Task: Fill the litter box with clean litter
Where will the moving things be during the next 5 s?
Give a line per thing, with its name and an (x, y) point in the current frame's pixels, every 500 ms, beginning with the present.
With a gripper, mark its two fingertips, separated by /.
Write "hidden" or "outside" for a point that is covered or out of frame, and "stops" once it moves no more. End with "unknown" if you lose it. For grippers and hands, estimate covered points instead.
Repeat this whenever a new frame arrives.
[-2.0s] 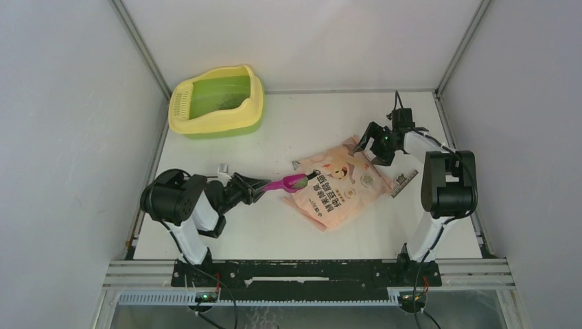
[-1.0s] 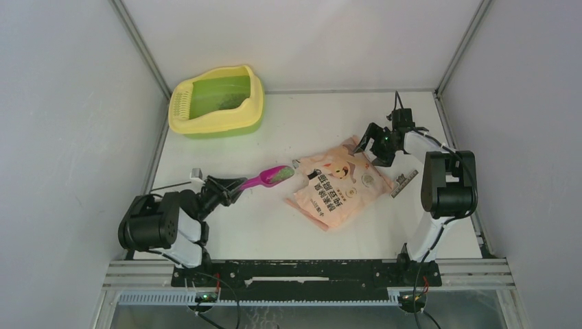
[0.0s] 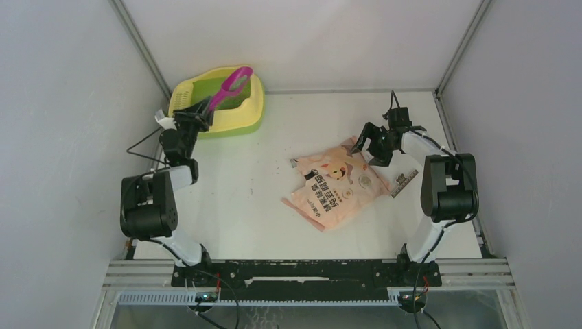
magenta plastic scoop: (231, 86) (213, 91) (221, 91) hidden (237, 109) (240, 134) (241, 153) (236, 152) (235, 151) stops
robot's left gripper: (212, 100)/(210, 97) (199, 96)/(200, 91) (215, 78)/(220, 76) (206, 85)/(211, 84) (218, 106)/(222, 103) (228, 149)/(230, 145) (221, 155)/(224, 146) (212, 160)/(220, 140) (215, 150)/(226, 131) (220, 160)/(233, 144) (221, 166)/(234, 149)
robot's right gripper: (350, 153)/(367, 163) (350, 153)/(367, 163) (352, 151)/(369, 161) (352, 151)/(368, 162) (353, 147)/(370, 157) (349, 153)/(366, 162) (343, 155)/(362, 163) (330, 193)/(349, 197) (321, 211)/(342, 215) (319, 217)/(338, 223) (309, 207)/(323, 215)

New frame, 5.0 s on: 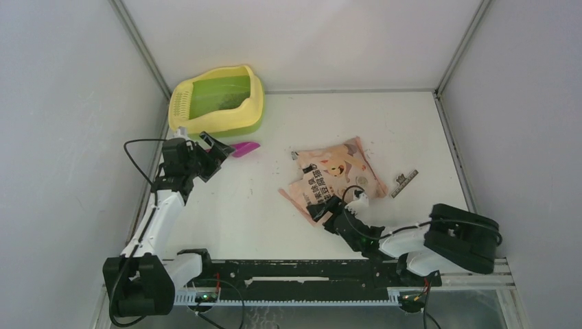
pink cat litter bag: (334, 181) (336, 170) (336, 168) (343, 157) (347, 160) (345, 163) (333, 171) (329, 176) stops
robot's left gripper: (221, 166)/(234, 150) (222, 168)/(236, 152) (234, 170)/(249, 157) (244, 170)/(258, 156) (293, 157)/(307, 145) (314, 172)/(324, 162) (319, 170)/(329, 160) (290, 205)/(300, 192) (276, 216)/(281, 205) (275, 218)/(283, 201) (285, 207)/(289, 190)
robot's right gripper: (308, 207)/(322, 215) (323, 195)/(328, 199) (332, 192)/(332, 192) (347, 179)/(347, 179) (358, 177)/(358, 177) (352, 181)/(352, 181) (347, 156)/(352, 163) (352, 163)/(361, 170) (349, 168)/(358, 175) stops

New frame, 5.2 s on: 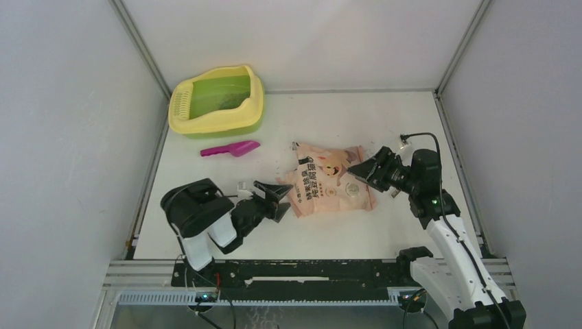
pink cat litter bag: (327, 179) (327, 177) (327, 176) (306, 153) (307, 149) (295, 188) (251, 232) (237, 241) stops
robot's left gripper: (290, 202)/(292, 185) (301, 196)/(303, 180) (304, 177)/(304, 177) (316, 123)/(316, 123) (314, 134)/(315, 134) (298, 153)/(298, 153) (301, 158)/(301, 158) (278, 141)/(278, 141) (265, 137)/(265, 136) stops
robot's right gripper: (348, 169)/(356, 175) (349, 167)/(357, 174) (357, 162)/(364, 169) (370, 142)/(376, 149) (365, 140)/(371, 144) (360, 141)/(365, 140) (345, 154)/(347, 151) (312, 198)/(315, 184) (295, 245)/(291, 224) (281, 254)/(275, 233) (267, 259)/(262, 241)

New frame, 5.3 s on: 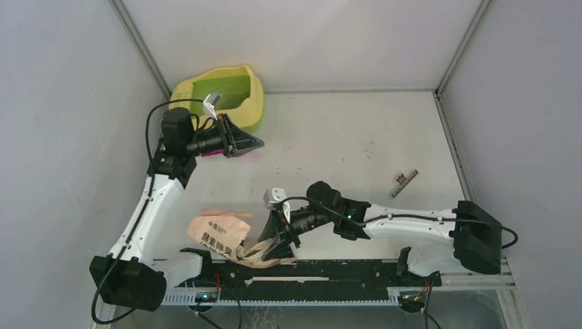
pink cat litter bag: (237, 241) (237, 241) (237, 241) (243, 231) (257, 208) (287, 163) (313, 142) (313, 142) (309, 145) stops
robot's left gripper: (263, 142)/(264, 142) (263, 141)/(263, 141) (261, 143)/(261, 143) (252, 139)/(252, 139) (238, 135)/(238, 135) (237, 134)/(237, 134) (238, 137)/(238, 137) (261, 169)/(261, 169) (265, 169)/(267, 160) (283, 152)/(283, 141) (284, 152)/(289, 140)
robot's right gripper: (261, 259)/(257, 243) (254, 259)/(252, 245) (250, 254)/(249, 251) (253, 235)/(253, 235) (276, 193)/(276, 193) (306, 142)/(306, 142) (315, 134)/(315, 134) (314, 159)/(314, 159) (306, 167)/(306, 167) stops

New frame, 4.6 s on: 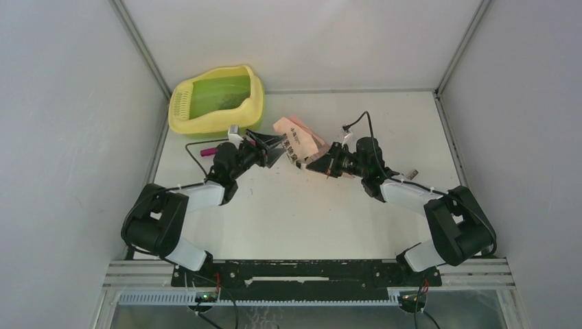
pink cat litter bag: (308, 145) (309, 145) (309, 146) (308, 150) (307, 153) (305, 157) (300, 161) (296, 166) (299, 167) (304, 166) (310, 166)
robot's left gripper: (285, 148)/(285, 137) (283, 152)/(289, 140) (285, 153)/(293, 142) (288, 144)/(288, 143) (283, 142)/(283, 142) (279, 147)/(279, 147) (274, 150)/(274, 150) (270, 160)/(271, 157) (270, 165)/(272, 161) (277, 155)/(279, 152) (289, 157)/(292, 154)
robot's right gripper: (307, 166)/(307, 166) (308, 166)/(308, 166) (308, 166)/(308, 166) (312, 164)/(312, 164) (324, 168)/(324, 168) (292, 166)/(292, 166) (291, 184)/(291, 184) (291, 192)/(291, 192) (306, 183)/(306, 183) (310, 143)/(312, 144) (303, 144)/(311, 143)

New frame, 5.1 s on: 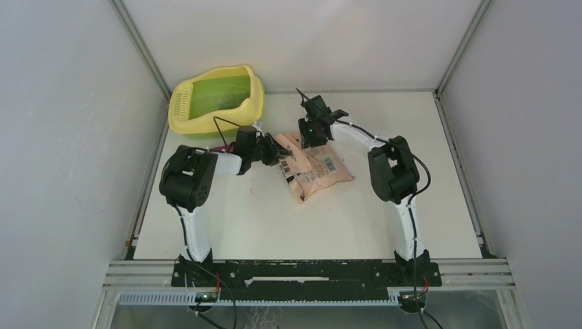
robot's left gripper: (289, 157)/(292, 154) (284, 162)/(288, 159) (283, 163)/(287, 159) (283, 163)/(286, 160) (281, 164)/(285, 161) (275, 163)/(278, 158) (273, 164)/(276, 159) (269, 165)/(273, 160) stops
robot's right gripper: (305, 147)/(313, 146) (311, 147)/(319, 145) (301, 140)/(309, 138) (300, 148)/(308, 146) (306, 154)/(314, 151) (310, 184)/(318, 181) (311, 185)/(318, 181) (309, 185)/(316, 182) (308, 200)/(315, 197) (310, 189)/(317, 186) (313, 192)/(320, 189)

